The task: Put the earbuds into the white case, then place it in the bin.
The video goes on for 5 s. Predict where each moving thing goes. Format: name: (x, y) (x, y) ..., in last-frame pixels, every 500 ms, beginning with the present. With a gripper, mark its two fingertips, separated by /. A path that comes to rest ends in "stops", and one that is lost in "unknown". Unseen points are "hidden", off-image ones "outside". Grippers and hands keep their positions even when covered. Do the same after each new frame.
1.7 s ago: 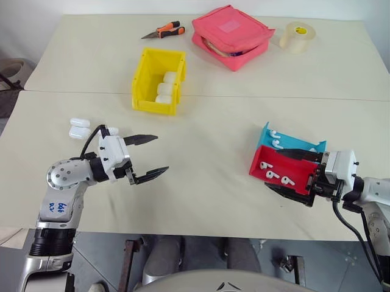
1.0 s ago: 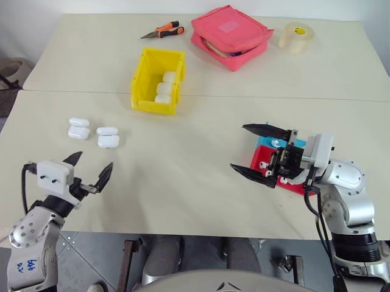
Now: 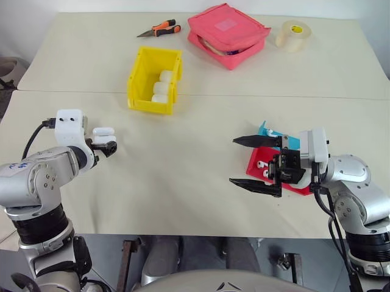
white earbud case: (104, 137) (106, 137) (108, 135) (155, 128) (230, 129) (242, 150) (241, 159) (242, 158) (240, 157) (237, 156) (235, 152)
white earbud: hidden hidden hidden hidden (290, 182) (293, 184) (294, 184) (292, 182) (291, 177) (288, 166) (270, 145)
yellow plastic bin: (155, 80) (156, 80) (156, 80) (159, 79) (165, 79) (167, 79) (168, 78) (167, 78) stops
left gripper: (87, 137)/(116, 145) (93, 138)/(118, 143) (98, 139)/(120, 142) (146, 129)/(167, 139) (225, 122)/(238, 147) (239, 138)/(248, 169) (238, 146)/(247, 178) (238, 146)/(247, 177) (237, 146)/(245, 177) (234, 144)/(243, 175) (231, 142)/(240, 172)
right gripper: (233, 141)/(229, 179) (231, 140)/(226, 178) (231, 141)/(224, 178) (259, 152)/(247, 187) (315, 173)/(291, 203) (317, 175)/(296, 202) (301, 171)/(288, 194) (294, 173)/(286, 188) (292, 169)/(284, 183) (288, 159)/(283, 170) (269, 140)/(264, 149)

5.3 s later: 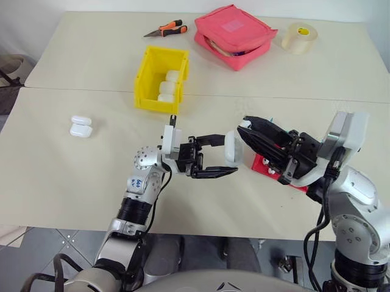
white earbud case: (233, 148) (233, 145) (233, 144) (236, 144) (230, 139) (229, 141) (227, 146) (224, 149) (224, 147) (224, 144) (222, 144)
white earbud: (245, 125) (241, 125) (239, 130) (243, 134) (236, 131) (234, 135) (230, 139) (227, 142) (227, 140) (226, 137) (224, 136)
left gripper: (229, 139)/(238, 169) (228, 136)/(238, 165) (228, 135)/(239, 164) (232, 136)/(242, 164) (226, 130)/(238, 160) (225, 133)/(237, 162) (222, 137)/(234, 165) (219, 141)/(232, 168) (219, 139)/(232, 165) (218, 136)/(232, 163) (217, 136)/(231, 162)
right gripper: (244, 118)/(237, 128) (239, 118)/(233, 127) (238, 123)/(233, 131) (242, 128)/(238, 136) (245, 120)/(230, 144) (269, 118)/(250, 145) (290, 120)/(272, 143) (303, 122)/(283, 141) (293, 125)/(281, 142) (284, 128)/(279, 144) (278, 133)/(278, 144)

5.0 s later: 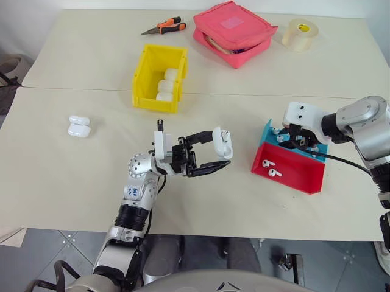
white earbud case: (222, 144) (222, 143) (223, 141) (226, 138) (228, 135) (228, 133) (228, 132) (228, 132) (225, 137) (218, 146) (210, 155)
white earbud: (224, 136) (224, 135) (226, 134) (229, 131) (232, 128) (232, 125) (233, 124) (233, 124) hidden hidden hidden
white earbud: (281, 139) (281, 139) (277, 137) (269, 130) (260, 124) (249, 127) (243, 129) (238, 131) hidden hidden hidden
left gripper: (217, 136)/(231, 162) (217, 135)/(230, 161) (218, 133)/(231, 160) (220, 131)/(233, 157) (223, 128)/(235, 155) (222, 125)/(235, 152) (223, 125)/(236, 151) (223, 125)/(236, 151) (221, 130)/(231, 155) (215, 137)/(221, 162) (210, 144)/(211, 169)
right gripper: (278, 133)/(278, 144) (279, 134)/(278, 144) (275, 132)/(273, 141) (268, 126)/(265, 133) (260, 119)/(256, 126) (249, 122)/(245, 129) (244, 124)/(239, 132) (238, 127)/(233, 134) (239, 130)/(234, 137) (240, 134)/(237, 139) (242, 137)/(240, 141)

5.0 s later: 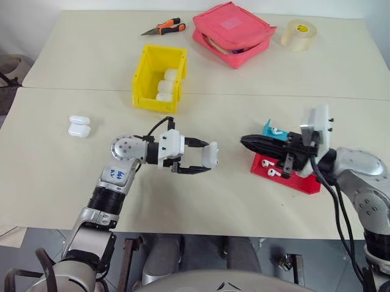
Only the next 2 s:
white earbud case: (210, 155) (219, 155) (193, 140) (166, 107) (161, 80)
left gripper: (210, 144)/(211, 169) (217, 144)/(220, 168) (188, 132)/(198, 152) (156, 98)/(176, 111) (148, 63)/(172, 72)
right gripper: (242, 137)/(240, 141) (234, 152)/(233, 155) (264, 134)/(253, 153) (275, 123)/(255, 153) (278, 116)/(253, 146)

